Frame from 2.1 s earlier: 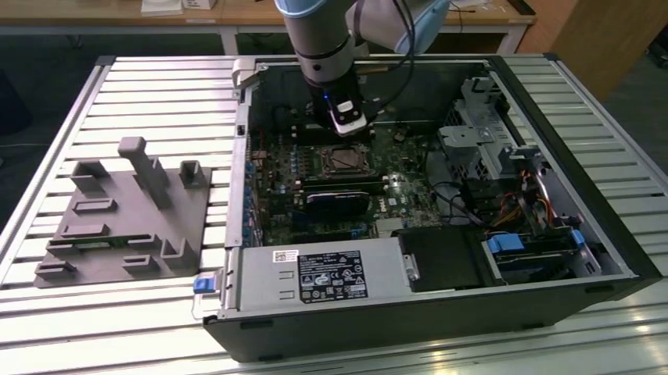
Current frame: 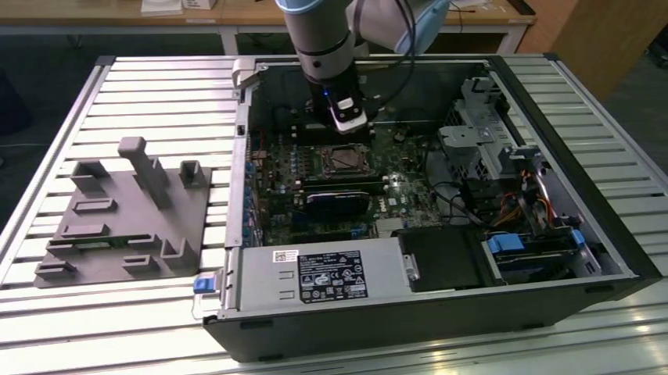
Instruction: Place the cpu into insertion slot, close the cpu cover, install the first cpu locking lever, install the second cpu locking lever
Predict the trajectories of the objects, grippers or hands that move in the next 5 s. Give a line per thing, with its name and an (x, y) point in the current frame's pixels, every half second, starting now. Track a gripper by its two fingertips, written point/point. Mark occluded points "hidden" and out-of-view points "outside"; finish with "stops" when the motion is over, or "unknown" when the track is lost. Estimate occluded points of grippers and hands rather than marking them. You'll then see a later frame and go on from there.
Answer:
metal CPU socket cover: (341, 135) (341, 135) (342, 136) (342, 136) (342, 139) (342, 141) (343, 143) (343, 145) stops
gripper: (350, 144)/(349, 144) (350, 141)/(350, 141) (350, 141)/(350, 141) (347, 143)/(347, 143) (347, 146)/(347, 146) (348, 150)/(348, 150) (349, 156)/(349, 155) stops

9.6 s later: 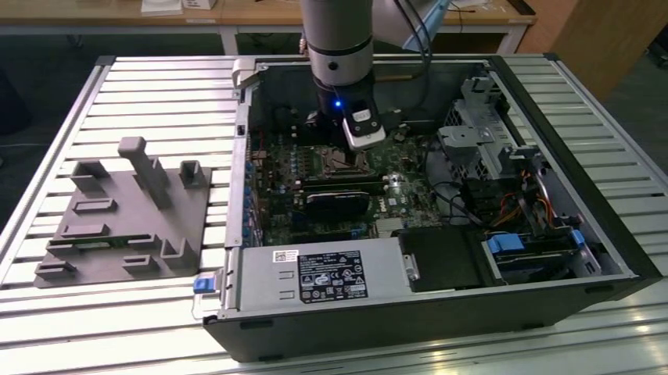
gripper: (353, 166)/(352, 166) (353, 169)/(353, 169) (353, 170)/(353, 170) (353, 171)/(353, 171) (352, 171)/(352, 171) (349, 172)/(349, 172) (343, 174)/(342, 174) (341, 174)/(341, 174) (341, 175)/(340, 175) stops

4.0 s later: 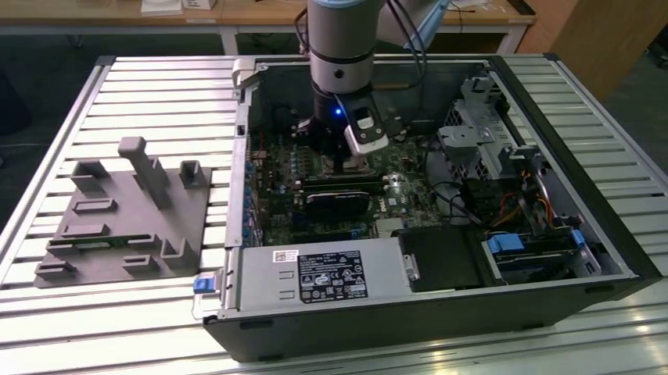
gripper: (341, 175)/(340, 175) (339, 177)/(339, 177) (337, 179)/(337, 179) (337, 180)/(337, 180) (336, 181)/(336, 181) (333, 181)/(332, 181) (328, 180)/(328, 180) stops

